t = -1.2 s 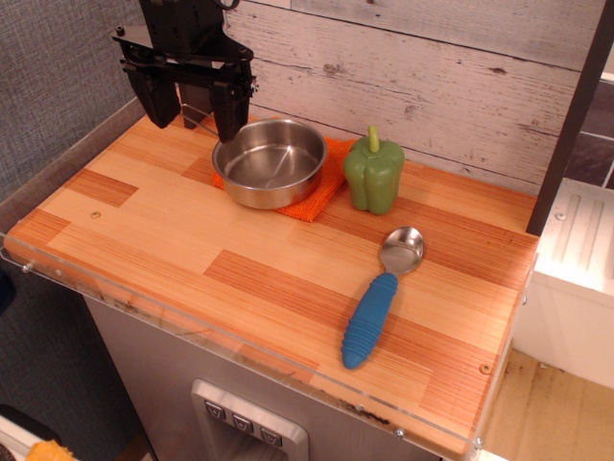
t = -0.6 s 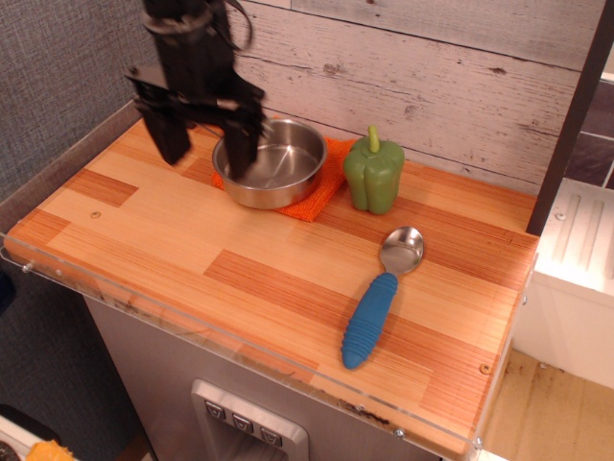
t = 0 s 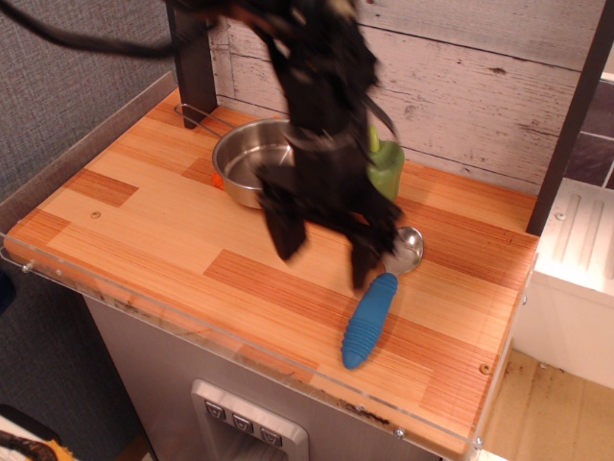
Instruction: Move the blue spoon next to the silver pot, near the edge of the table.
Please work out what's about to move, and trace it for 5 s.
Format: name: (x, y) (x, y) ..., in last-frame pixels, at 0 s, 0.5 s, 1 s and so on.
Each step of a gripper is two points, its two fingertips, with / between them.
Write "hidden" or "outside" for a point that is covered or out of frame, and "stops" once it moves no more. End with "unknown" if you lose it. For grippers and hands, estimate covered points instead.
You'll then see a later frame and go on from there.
blue-handled spoon: (381, 297) (378, 296) (374, 295) (340, 246) (200, 159) (124, 152) (109, 158) (111, 159) (138, 164) (155, 173) (162, 182)
black robot gripper: (287, 257)/(360, 288) (324, 301)/(383, 329) (345, 318)/(386, 336) (307, 272)/(343, 286) (165, 186)/(201, 199) (90, 173)/(122, 186) (76, 176)/(107, 190) (78, 175)/(109, 189) (104, 180)/(135, 194) (122, 189)/(154, 203) (129, 197)/(159, 211)

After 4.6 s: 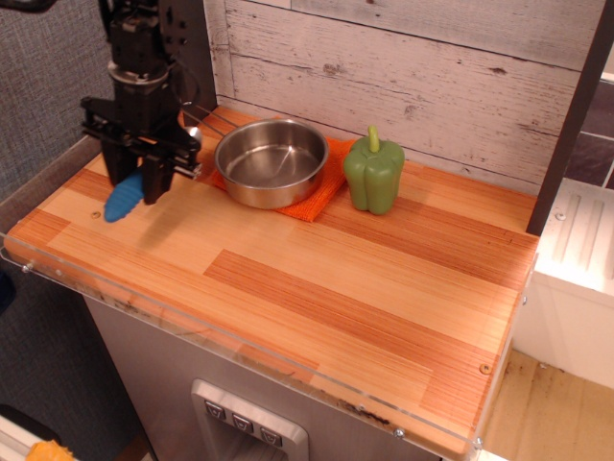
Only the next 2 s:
blue-handled spoon: (153, 174) (165, 183) (149, 179) (138, 182) (131, 183)
black robot gripper: (119, 189)/(152, 204) (132, 199)/(161, 213) (114, 193)/(141, 206) (103, 180)/(145, 198) (96, 173)/(147, 193)

